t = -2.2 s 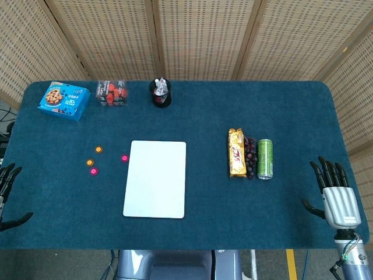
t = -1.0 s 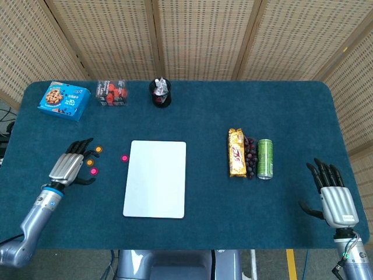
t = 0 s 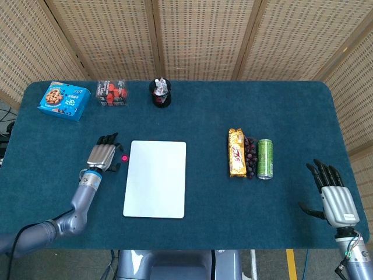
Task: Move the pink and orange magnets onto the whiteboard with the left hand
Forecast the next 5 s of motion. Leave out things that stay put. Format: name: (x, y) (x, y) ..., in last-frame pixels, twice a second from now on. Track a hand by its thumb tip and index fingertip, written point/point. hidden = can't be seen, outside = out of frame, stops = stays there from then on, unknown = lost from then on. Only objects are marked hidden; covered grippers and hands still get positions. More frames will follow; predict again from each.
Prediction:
pink round magnet: (125, 158) (124, 159) (124, 160) (132, 174) (139, 198) (140, 205) stops
left robot hand: (119, 164)/(122, 150) (123, 164)/(126, 152) (124, 165)/(126, 155) (131, 179)/(134, 169) (136, 204)/(142, 191) (124, 202)/(132, 187) (96, 184)/(101, 171) (86, 175)/(88, 164) (90, 175)/(91, 165) (92, 177)/(93, 166) (99, 179)/(101, 169)

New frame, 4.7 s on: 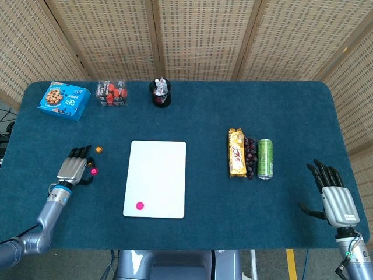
pink round magnet: (94, 171) (106, 175) (129, 186) (151, 201) (155, 206) stops
left robot hand: (92, 177)/(94, 167) (103, 180)/(106, 170) (126, 191)/(130, 181) (148, 206)/(153, 196) (149, 209)/(158, 191) (114, 186)/(120, 169) (84, 168)/(86, 154) (82, 167)/(83, 156) (86, 167)/(88, 158) (89, 167)/(91, 158) (91, 168)/(92, 159)

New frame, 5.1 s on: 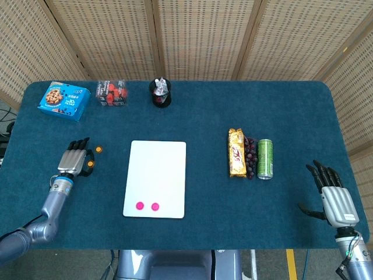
orange round magnet: (90, 164) (116, 173) (147, 188) (151, 190) stops
orange round magnet: (99, 149) (99, 149) (99, 149) (99, 149) (99, 149) (99, 149) (99, 149) (99, 149) (98, 150) (99, 152) (108, 159)
left robot hand: (91, 169)/(93, 159) (114, 178)/(119, 169) (146, 193)/(151, 184) (150, 196)/(155, 184) (132, 181)/(140, 163) (98, 159)/(102, 142) (94, 154)/(96, 143) (97, 154)/(99, 144) (97, 156)/(98, 146) (98, 157)/(99, 147) (106, 164)/(108, 155)

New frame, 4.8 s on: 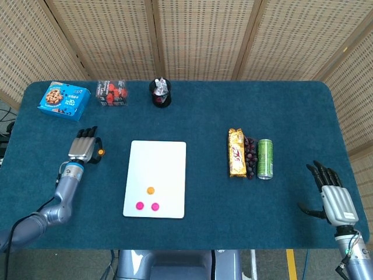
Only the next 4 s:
orange round magnet: (101, 152) (118, 170) (130, 183) (133, 187) stops
left robot hand: (100, 157)/(101, 148) (116, 175)/(119, 165) (127, 188)/(132, 178) (130, 191)/(135, 182) (132, 192)/(136, 184) (131, 193)/(136, 182) (129, 191)/(140, 164) (78, 201)/(75, 164) (40, 209)/(26, 166)

